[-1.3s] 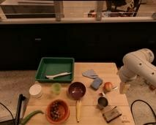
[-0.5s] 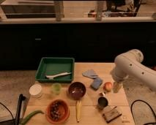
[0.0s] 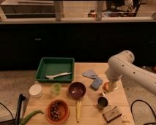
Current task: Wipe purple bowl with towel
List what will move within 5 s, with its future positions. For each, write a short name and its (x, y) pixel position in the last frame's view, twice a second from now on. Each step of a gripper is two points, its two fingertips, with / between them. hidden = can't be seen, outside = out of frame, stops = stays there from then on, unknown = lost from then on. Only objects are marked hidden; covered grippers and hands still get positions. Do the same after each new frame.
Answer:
robot's right gripper: (111, 90)/(105, 74) (106, 88)/(101, 73) (104, 87)/(98, 72) (101, 86)/(95, 72) (99, 84)/(92, 71) (97, 83)/(90, 70) (97, 82)/(89, 70) (97, 81)/(89, 69) (95, 80)/(88, 67) (93, 79)/(88, 66) (91, 78)/(87, 65)

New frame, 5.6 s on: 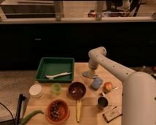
robot's right gripper: (90, 78)/(89, 65) (91, 78)/(90, 66) (91, 79)/(90, 67) (91, 77)/(90, 71) (91, 74)/(91, 73) (92, 74)/(92, 73) (92, 75)/(92, 73) (92, 78)/(91, 69) (93, 79)/(91, 68) (93, 79)/(92, 68) (93, 78)/(93, 68)

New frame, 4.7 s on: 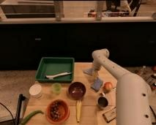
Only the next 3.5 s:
robot's right gripper: (93, 79)/(92, 67) (93, 77)/(93, 70) (93, 73)/(93, 72) (93, 74)/(93, 73) (93, 74)/(93, 73) (93, 73)/(93, 73) (94, 73)/(94, 72) (95, 72)/(94, 71)

